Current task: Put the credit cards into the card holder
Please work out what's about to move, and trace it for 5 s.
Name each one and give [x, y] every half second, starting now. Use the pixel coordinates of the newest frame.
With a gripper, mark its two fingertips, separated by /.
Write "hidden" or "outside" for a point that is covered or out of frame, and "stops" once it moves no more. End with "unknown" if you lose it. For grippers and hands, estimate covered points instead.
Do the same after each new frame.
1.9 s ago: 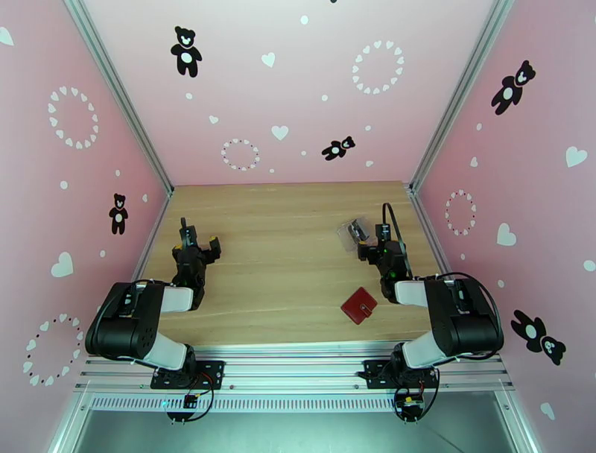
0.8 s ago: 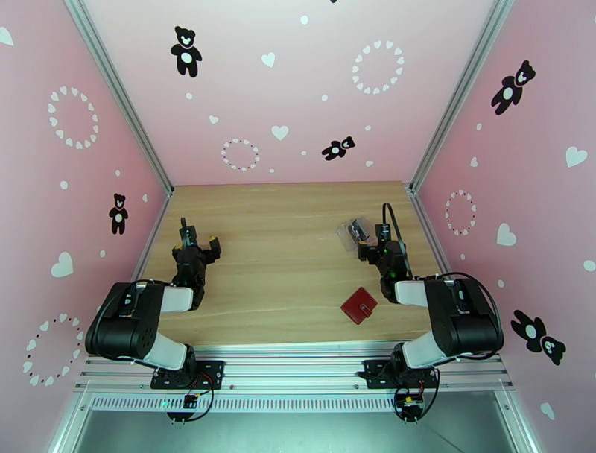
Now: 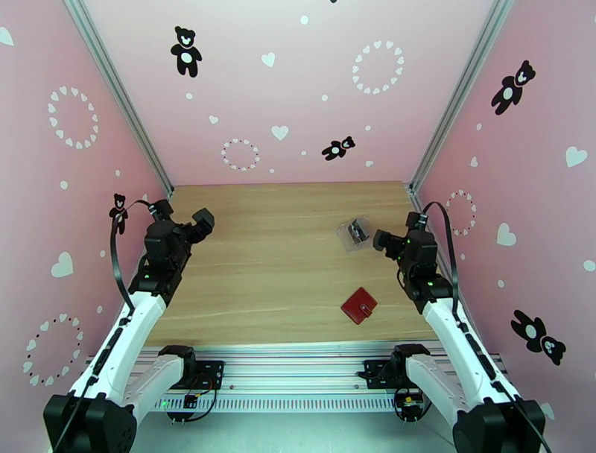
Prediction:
red card holder: [359, 306] [359, 306] [329, 290] [315, 288] [301, 285] [291, 283] [294, 283] [295, 282] [295, 282] [295, 282] [303, 274]
left gripper: [201, 214]/[159, 211] [235, 248]/[201, 235] [240, 263]/[213, 251] [257, 268]/[238, 260] [273, 274]/[263, 269] [286, 279]/[283, 277] [287, 285]/[284, 282] [287, 288]/[284, 285] [287, 288]/[284, 285] [288, 288]/[285, 285] [271, 279]/[267, 276]
right gripper: [377, 238]/[411, 222] [365, 287]/[391, 268] [323, 292]/[334, 280] [313, 288]/[321, 278] [303, 284]/[308, 276] [294, 281]/[297, 274] [291, 280]/[294, 276] [290, 280]/[293, 278] [293, 281]/[296, 278] [306, 278]/[308, 276] [296, 260]/[297, 258]

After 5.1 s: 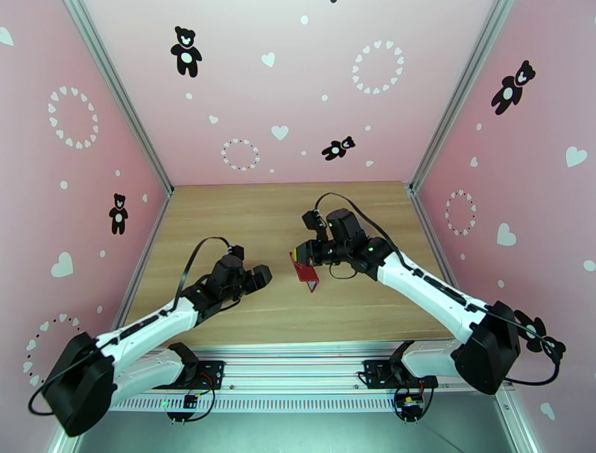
red card holder: [305, 272] [272, 293] [287, 292] [290, 291] [292, 290] stops
left gripper: [266, 277]/[263, 274] [257, 284]/[253, 281] [259, 287]/[256, 284] [268, 289]/[264, 285] [286, 290]/[283, 286] [301, 290]/[298, 287] [300, 290]/[298, 287] [296, 291]/[293, 288] [289, 293]/[286, 290] [285, 293]/[282, 290] [281, 293]/[278, 291]
right gripper: [292, 255]/[294, 254] [278, 266]/[279, 263] [299, 273]/[300, 271] [315, 275]/[317, 272] [321, 277]/[324, 273] [322, 278]/[325, 273] [310, 277]/[312, 273] [308, 282]/[309, 279] [309, 284]/[311, 281] [310, 281]/[312, 279] [311, 279]/[313, 276]

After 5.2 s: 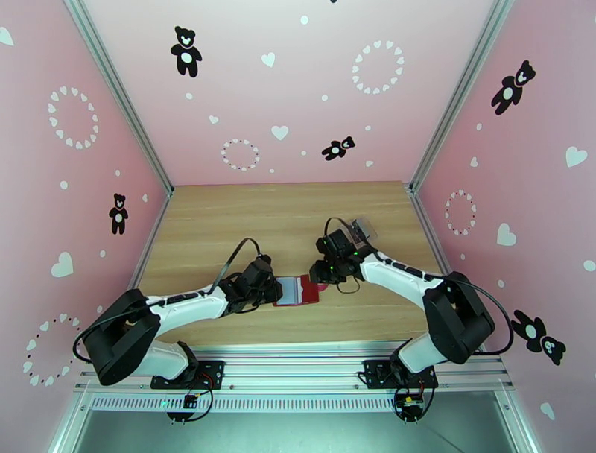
clear plastic stand with cards: [357, 233] [357, 233] [357, 233] [357, 233] [358, 234] [360, 234] [362, 233] [360, 233] [351, 250] stops
black credit card: [355, 232] [355, 232] [355, 232] [355, 232] [356, 233] [358, 233] [360, 233] [359, 233] [350, 249] stops
right gripper: [311, 278]/[313, 275] [331, 235]/[335, 232] [342, 227]/[346, 224] [350, 227]/[355, 224] [353, 230]/[358, 226] [355, 230]/[361, 227] [356, 230]/[362, 228] [356, 231]/[361, 228] [348, 248]/[354, 246] stops

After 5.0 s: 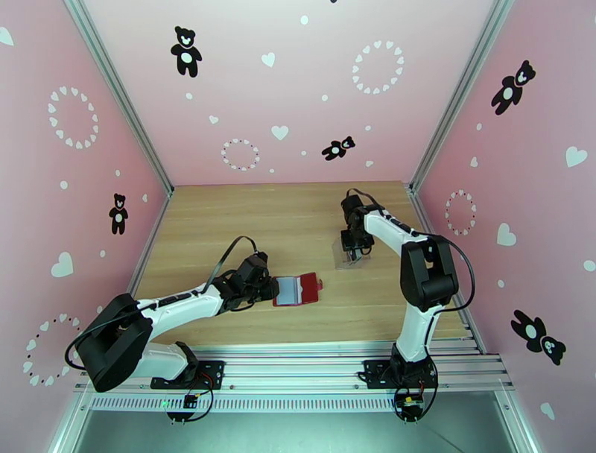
clear plastic stand with cards: [351, 252] [354, 252] [356, 251] [358, 251] [359, 251] [359, 251] [365, 251] [372, 251] stops
black credit card: [350, 250] [353, 250] [355, 249] [357, 249] [358, 249] [359, 249] [364, 248] [370, 248] [369, 244] [344, 248] [320, 260]
left gripper: [277, 292]/[274, 289] [277, 292]/[274, 289] [277, 292]/[274, 289] [277, 292]/[275, 289] [278, 292]/[275, 289] [278, 292]/[276, 289] [278, 292]/[276, 289] [278, 292]/[276, 289] [278, 291]/[276, 288] [285, 285]/[282, 285] [288, 281]/[286, 285]
right gripper: [346, 248]/[352, 246] [349, 249]/[355, 247] [352, 247]/[357, 246] [354, 246]/[359, 245] [355, 246]/[361, 245] [356, 248]/[361, 247] [361, 247]/[365, 246] [367, 246]/[370, 245] [366, 241]/[369, 240] [346, 245]/[348, 246] [324, 256]/[325, 258]

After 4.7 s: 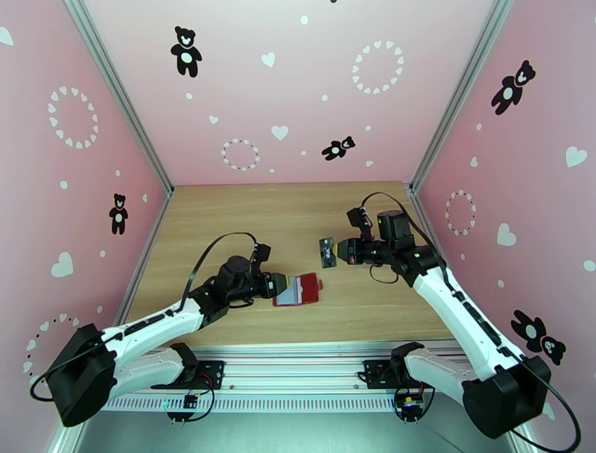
black credit card: [328, 253] [314, 265] [305, 273] [301, 274] [297, 276] [295, 277] [296, 278] [297, 280] [298, 282] [303, 287] [302, 288]
left gripper: [289, 281]/[287, 283] [288, 282]/[286, 286] [288, 283]/[287, 287] [290, 283]/[288, 287] [291, 283]/[290, 286] [292, 283]/[290, 286] [289, 282]/[287, 286] [283, 280]/[281, 286] [277, 277]/[275, 285] [279, 294]/[277, 291] [279, 295]/[277, 292]
right gripper: [332, 249]/[333, 252] [319, 260]/[320, 263] [310, 267]/[311, 270] [307, 269]/[308, 272] [304, 270]/[305, 273] [302, 272]/[303, 275] [302, 274]/[303, 277] [302, 276]/[303, 279] [302, 279]/[303, 281] [305, 282]/[306, 285] [304, 284]/[306, 287]

